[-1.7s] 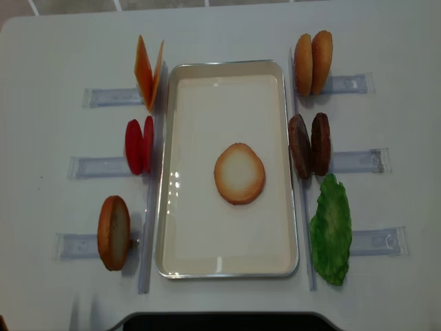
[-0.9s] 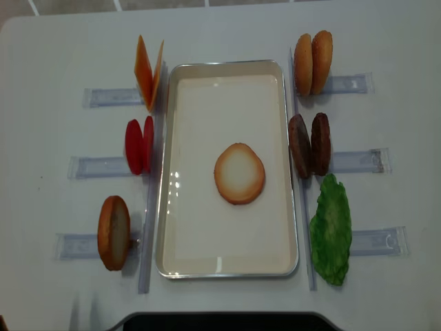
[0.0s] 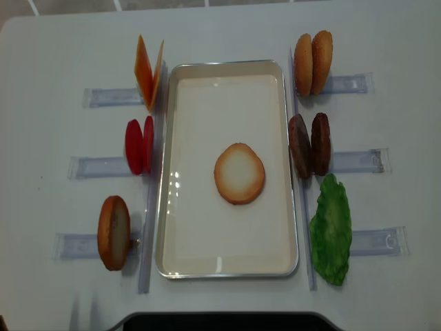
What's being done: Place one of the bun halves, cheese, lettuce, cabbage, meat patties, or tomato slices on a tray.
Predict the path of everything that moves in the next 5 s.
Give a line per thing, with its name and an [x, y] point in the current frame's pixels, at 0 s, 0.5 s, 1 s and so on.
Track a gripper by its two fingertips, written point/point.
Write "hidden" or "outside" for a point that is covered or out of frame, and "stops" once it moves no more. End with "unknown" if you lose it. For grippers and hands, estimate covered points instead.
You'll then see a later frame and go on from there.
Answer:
green lettuce leaf: [333, 219] [333, 219] [333, 219] [333, 219] [333, 219] [333, 219] [333, 219] [335, 220] [333, 189] [307, 167] [233, 148]
black robot gripper: outside outside outside outside [357, 203]/[394, 199] [337, 204]/[374, 199] [322, 212]/[359, 208] [336, 210]/[349, 208] [339, 174]/[348, 173] [312, 150]/[322, 149] [239, 131]/[248, 133]

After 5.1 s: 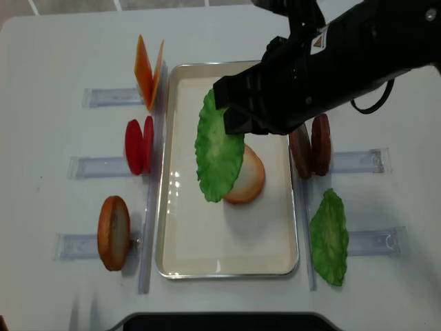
green lettuce leaf: [219, 145] [221, 153] [224, 161] [227, 168] [233, 173] stops
black robot gripper: [225, 128]/[234, 130] [225, 134]/[234, 137] [225, 141]/[233, 145] [226, 149]/[235, 152] [231, 158]/[246, 158] [246, 154]/[262, 150] [298, 117]/[314, 114] outside outside outside outside

